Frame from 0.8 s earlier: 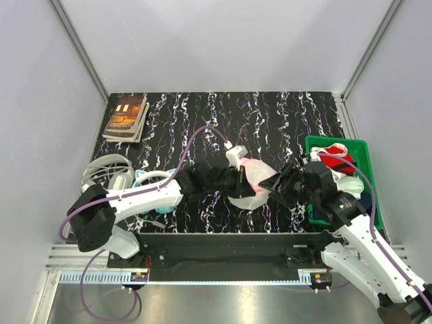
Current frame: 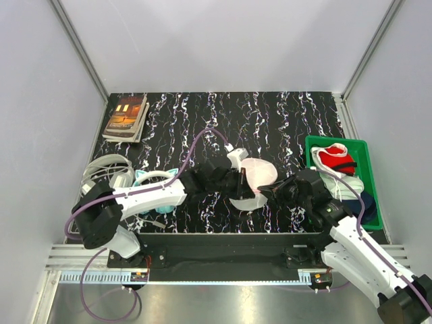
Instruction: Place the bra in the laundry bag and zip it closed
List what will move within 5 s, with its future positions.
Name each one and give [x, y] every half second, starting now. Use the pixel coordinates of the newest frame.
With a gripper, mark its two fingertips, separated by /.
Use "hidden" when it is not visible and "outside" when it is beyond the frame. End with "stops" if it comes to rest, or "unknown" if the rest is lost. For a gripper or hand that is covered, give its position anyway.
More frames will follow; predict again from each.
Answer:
white mesh laundry bag with pink zipper: [253, 184] [242, 170] [234, 184] [240, 188] [247, 192] [244, 188] [240, 183] [239, 183] [240, 186] [237, 174] [237, 181]
robot's left gripper: [254, 194]/[254, 194] [224, 178]/[224, 178] [241, 189]/[241, 189] [254, 195]/[254, 195] [257, 197]/[257, 197] [217, 178]/[217, 178] [235, 191]/[235, 191] [251, 191]/[251, 191] [253, 194]/[253, 194] [220, 187]/[220, 187] [240, 187]/[240, 187]
robot's right gripper: [260, 189]/[260, 189] [261, 173]/[261, 173] [248, 155]/[255, 159] [259, 181]/[268, 192] [258, 183]/[258, 183] [252, 169]/[252, 169] [240, 153]/[249, 160] [256, 175]/[267, 184] [253, 180]/[253, 180] [252, 163]/[252, 163] [250, 163]/[261, 171]

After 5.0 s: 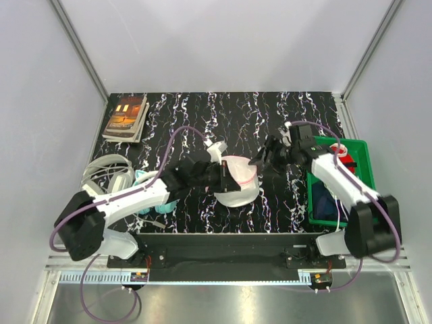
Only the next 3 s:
white mesh laundry bag with pink zipper: [237, 182] [241, 184] [241, 181] [243, 175] [254, 152] [254, 154] [261, 158]
robot's left gripper: [240, 187]/[240, 187] [252, 191]/[252, 191] [241, 187]/[241, 187] [212, 180]/[212, 180] [199, 168]/[199, 168] [204, 164]/[205, 164] [213, 173]/[222, 173]
robot's right gripper: [250, 163]/[261, 171] [253, 179]/[260, 187] [253, 177]/[253, 177] [256, 166]/[256, 166] [258, 142]/[258, 142] [256, 144]/[257, 145] [271, 148]/[288, 158]

